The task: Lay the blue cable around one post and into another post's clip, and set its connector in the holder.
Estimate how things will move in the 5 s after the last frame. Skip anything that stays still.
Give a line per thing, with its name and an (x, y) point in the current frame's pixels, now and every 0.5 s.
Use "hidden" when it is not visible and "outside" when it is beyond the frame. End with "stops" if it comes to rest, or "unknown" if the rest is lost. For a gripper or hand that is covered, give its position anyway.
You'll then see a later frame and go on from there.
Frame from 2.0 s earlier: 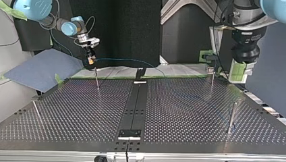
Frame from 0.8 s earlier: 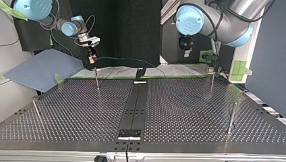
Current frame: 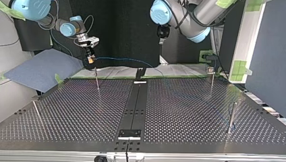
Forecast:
robot's left gripper: (161, 40) (158, 44) (154, 51) (153, 44) (152, 46) (143, 56) (138, 57) (135, 58) (132, 60) (130, 63) (127, 62)

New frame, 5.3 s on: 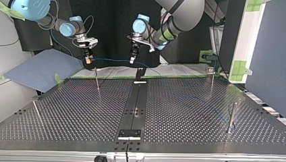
robot's left gripper: (132, 61) (134, 60) (135, 62) (137, 64) (138, 64) (137, 64) (136, 63) (135, 63) (135, 63) (129, 63) (125, 62)
robot's right gripper: (90, 61) (91, 61) (91, 60) (91, 60) (91, 60) (91, 60) (90, 60) (90, 60) (90, 60) (86, 60) (81, 60)

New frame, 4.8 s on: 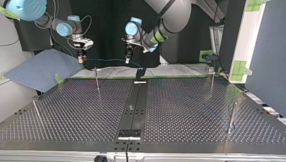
blue cable with connector: (167, 90) (164, 90) (162, 89) (161, 89) (160, 89) (159, 90) (159, 92) (159, 93) stops
robot's left gripper: (127, 62) (121, 61) (116, 60) (113, 60) (110, 61) (111, 63) (111, 65) (112, 67) (113, 68) (113, 69) (112, 70)
robot's right gripper: (83, 60) (77, 60) (72, 61) (71, 63) (70, 64) (69, 65) (68, 66) stops

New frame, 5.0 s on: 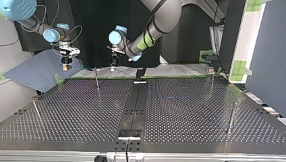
robot's left gripper: (112, 70) (113, 70) (113, 71) (113, 74) (112, 73) (111, 69) (112, 67) (112, 60) (111, 58) (112, 58) (116, 59)

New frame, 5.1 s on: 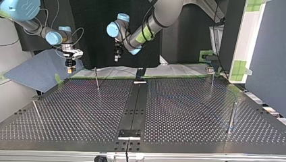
robot's left gripper: (117, 59) (117, 61) (113, 60) (113, 60) (113, 60) (112, 59) (105, 57) (112, 61) (121, 70) (132, 78) (138, 74)

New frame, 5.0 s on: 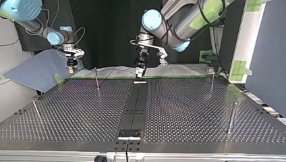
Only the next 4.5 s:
robot's left gripper: (138, 74) (143, 66) (148, 57) (152, 48) (160, 39) (157, 39) stops
robot's right gripper: (74, 70) (74, 70) (75, 70) (75, 70) (75, 70) (76, 70) (72, 69) (66, 68) (66, 69) (62, 74)

